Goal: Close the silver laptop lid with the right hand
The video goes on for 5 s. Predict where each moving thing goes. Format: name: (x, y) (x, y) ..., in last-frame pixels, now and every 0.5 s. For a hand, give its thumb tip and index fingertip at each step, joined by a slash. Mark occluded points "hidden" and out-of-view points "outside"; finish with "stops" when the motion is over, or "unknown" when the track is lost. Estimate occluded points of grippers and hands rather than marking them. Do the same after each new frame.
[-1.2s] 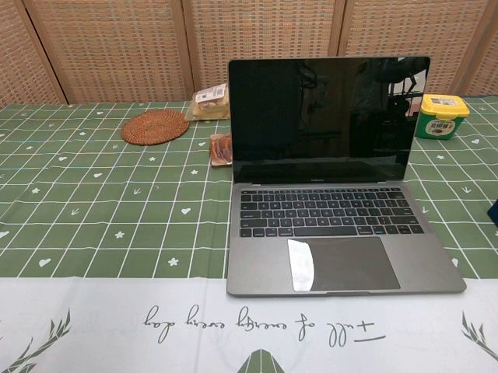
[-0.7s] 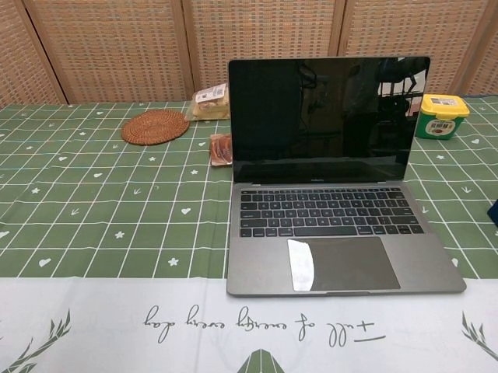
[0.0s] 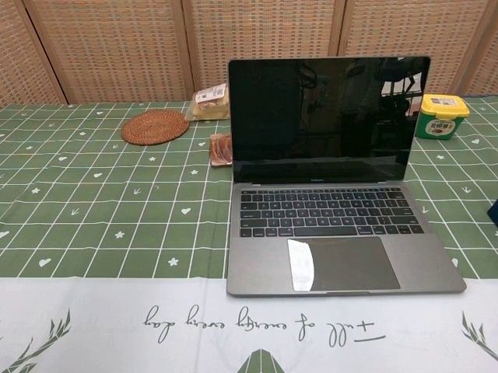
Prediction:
silver laptop: (332, 179) (332, 179) (332, 179) (332, 179) (332, 179) (332, 179) (326, 181) (322, 182) (319, 183) (331, 200) (332, 202)
black five-fingered robot hand: outside outside outside (493, 73)/(472, 52) (463, 71)/(437, 51) (440, 65)/(410, 53) (439, 59)/(404, 53) (440, 56)/(403, 51) (441, 54)/(403, 48) (442, 61)/(402, 61) (446, 67)/(406, 67)

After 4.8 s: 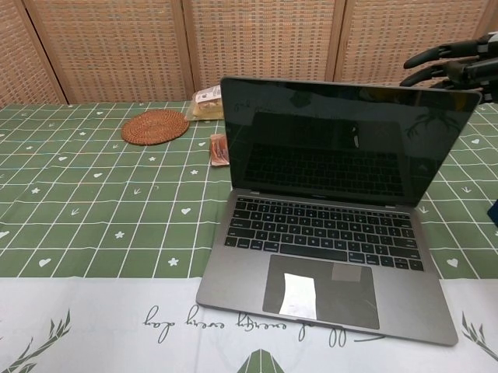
silver laptop: (331, 201) (332, 203) (333, 208) (333, 216) (331, 238) (328, 258) (329, 265) (329, 266) (327, 267) stops
black five-fingered robot hand: (444, 66)/(404, 66) (450, 67)/(410, 69) (451, 75)/(409, 75) (451, 84)/(408, 84) (444, 118)/(399, 118) (436, 156)/(389, 155) (428, 188)/(379, 184) (419, 217)/(372, 212) (413, 241)/(368, 234) (409, 257)/(363, 249) (417, 227)/(376, 209)

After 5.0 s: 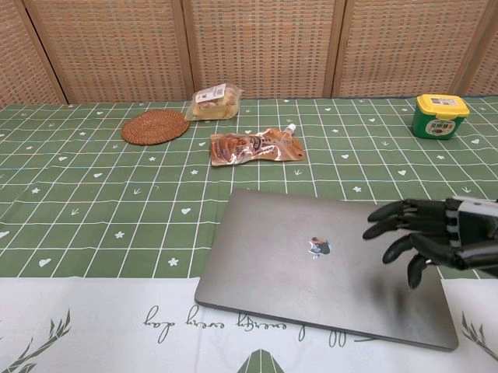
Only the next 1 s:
black five-fingered robot hand: (411, 237)/(367, 218) (496, 92)/(493, 83) outside

